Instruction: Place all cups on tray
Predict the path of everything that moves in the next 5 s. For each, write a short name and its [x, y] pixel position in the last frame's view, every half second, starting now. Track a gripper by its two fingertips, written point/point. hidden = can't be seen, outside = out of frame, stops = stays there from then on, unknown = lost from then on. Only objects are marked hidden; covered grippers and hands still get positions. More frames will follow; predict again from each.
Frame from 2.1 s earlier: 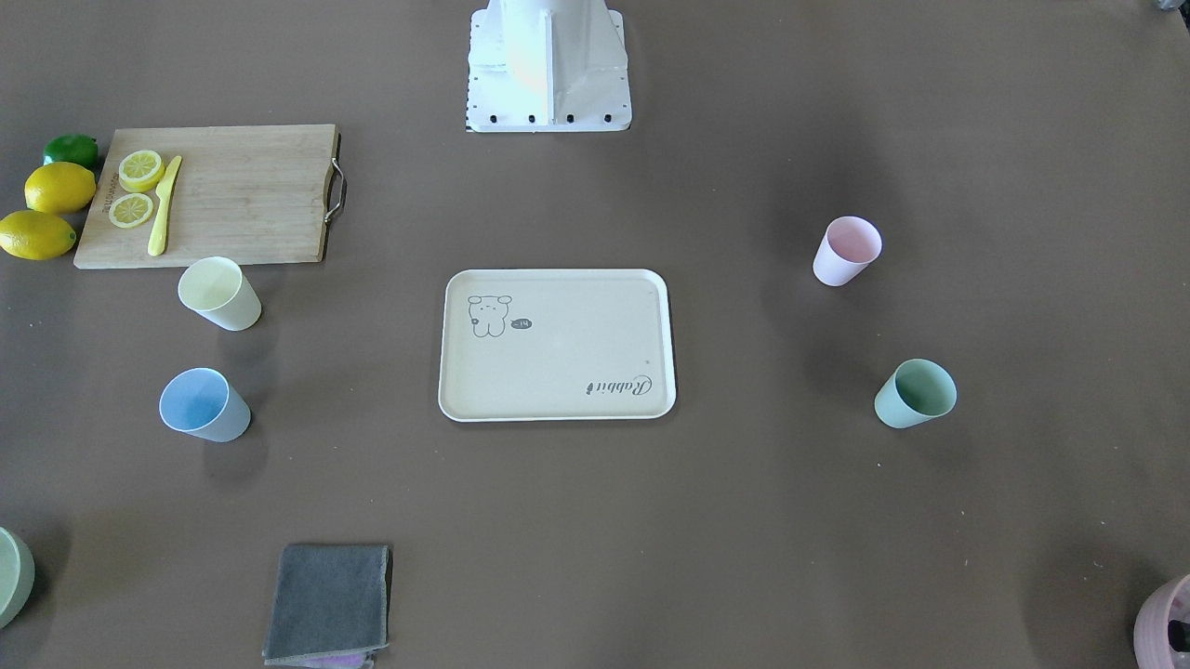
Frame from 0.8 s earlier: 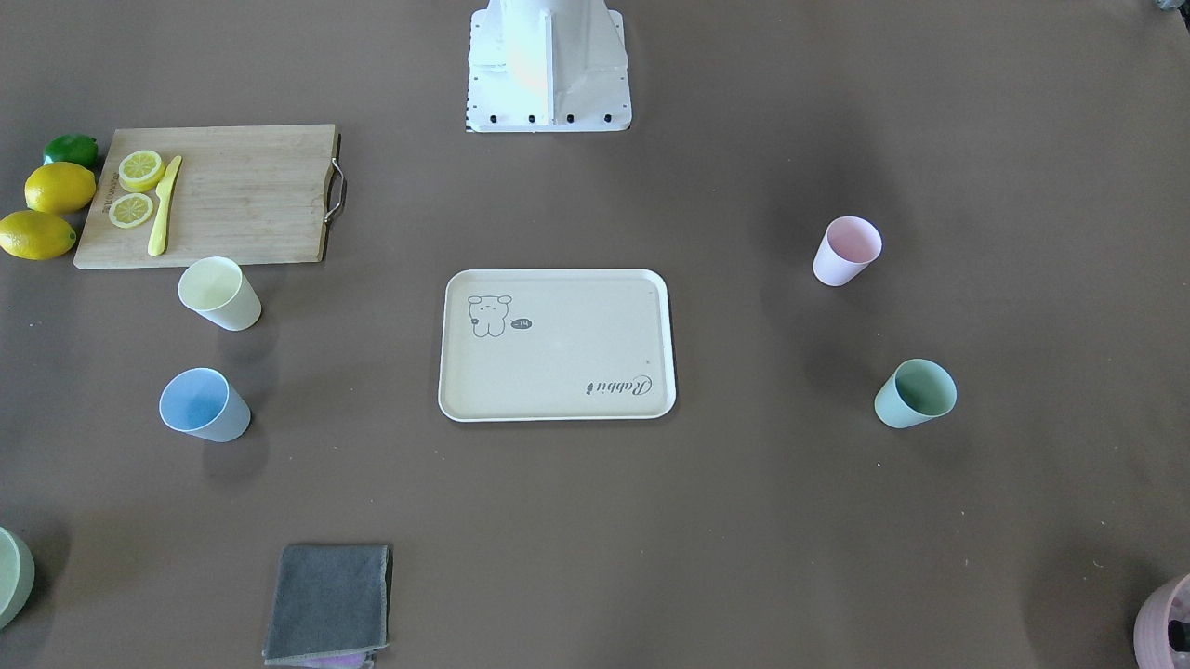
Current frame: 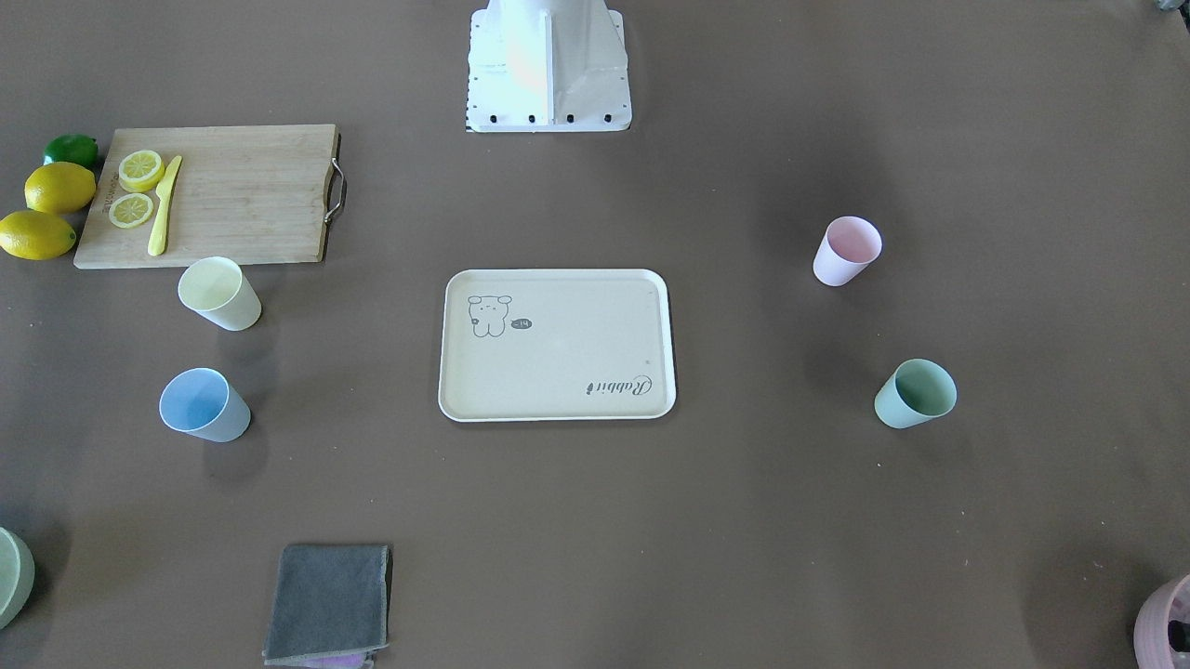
cream cup: [219, 294] [219, 294] [219, 294] [219, 294] [227, 291] [240, 287] [322, 279] [411, 271] [473, 270] [481, 281] [478, 281]
pink cup: [846, 251] [846, 251] [846, 251] [846, 251] [846, 251] [846, 251] [790, 260] [728, 270] [673, 282] [640, 294] [635, 295]
robot's left gripper: outside/[1164, 228] [1135, 258]/[1069, 254] [1018, 252]/[956, 249] [984, 246]/[923, 242] [935, 241]/[875, 238] [904, 243]/[852, 241] [846, 244]/[843, 244] [765, 251]/[763, 251] [694, 281]/[692, 281] [659, 288]/[657, 288] [663, 287]/[652, 288]
robot's right gripper: outside [105, 281]/[33, 290] [166, 276]/[101, 286] [207, 279]/[151, 288] [199, 286]/[193, 287] [210, 285]/[208, 285] [296, 285]/[294, 286] [403, 268]/[401, 268] [451, 267]/[448, 267] [439, 281]/[404, 285] [254, 331]/[177, 347]

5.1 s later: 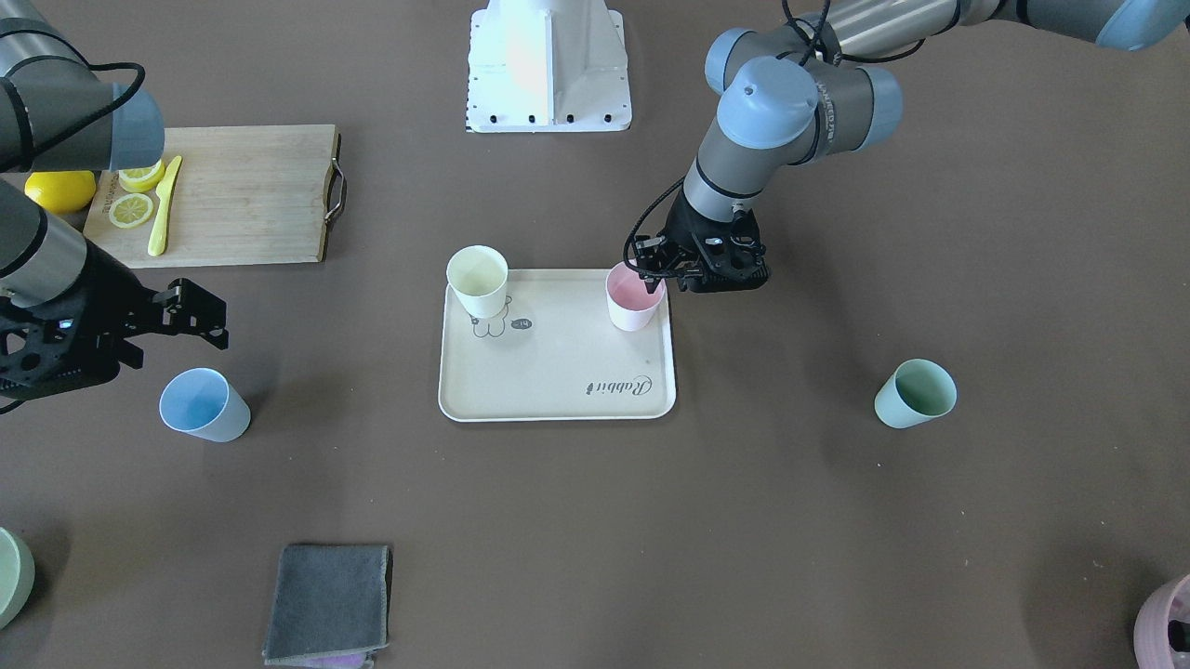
blue cup: [205, 403] [205, 403] [205, 403] [218, 400] [299, 380] [379, 359] [456, 340] stops
green cup: [915, 392] [915, 392] [915, 392] [914, 392] [909, 390] [904, 388] [894, 385] [793, 366] [677, 349] [656, 363] [638, 375]
robot's left gripper: [672, 288]/[651, 289] [807, 297]/[740, 297] [953, 314]/[881, 309] [1023, 351]/[950, 345] [1012, 386]/[951, 381] [963, 390]/[913, 386] [920, 392]/[918, 391] [856, 375]/[854, 374] [695, 346]/[693, 346] [657, 362]/[655, 362] [722, 350]/[671, 356]
robot's right gripper: [230, 341]/[151, 359] [188, 375]/[109, 388] [189, 394]/[118, 403] [191, 404]/[177, 407] [287, 382]/[284, 382] [398, 358]/[396, 358] [434, 343]/[431, 343] [452, 342]/[428, 344] [412, 358]/[341, 366] [353, 358]/[281, 367] [317, 363]/[242, 372]

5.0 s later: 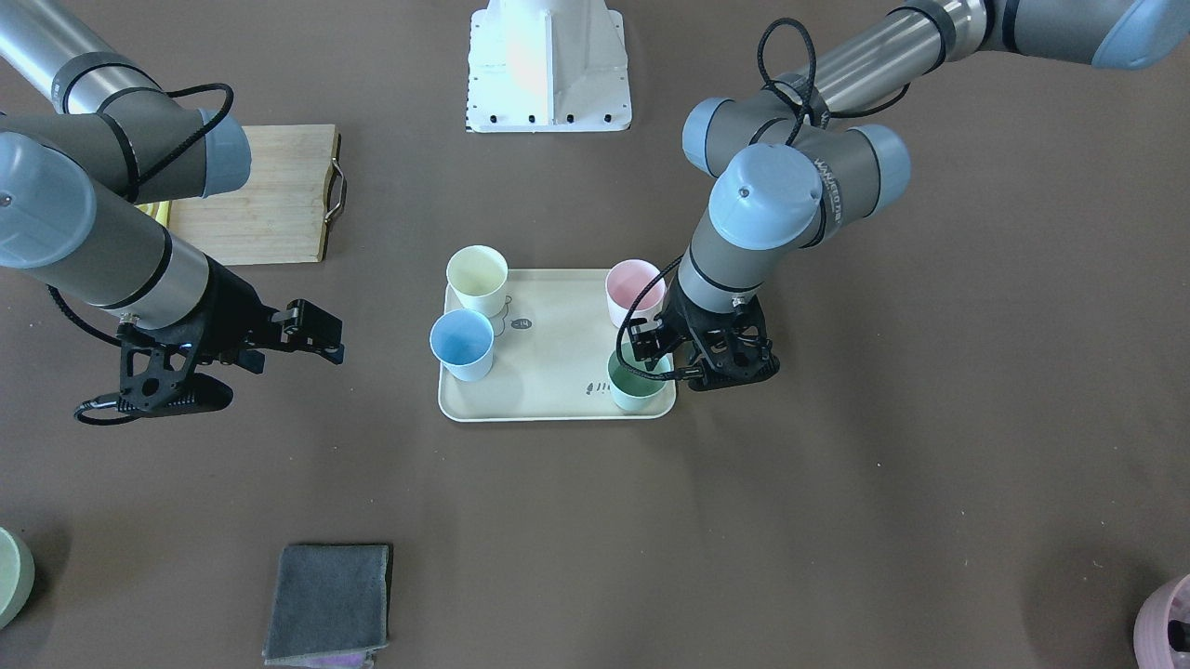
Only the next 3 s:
robot's left gripper: [709, 353]/[661, 359] [911, 320]/[838, 318] outside/[1107, 276] outside/[1173, 230] outside/[1187, 226] outside outside
robot's right gripper: [325, 361]/[250, 370] [185, 381]/[104, 394] outside outside outside stops

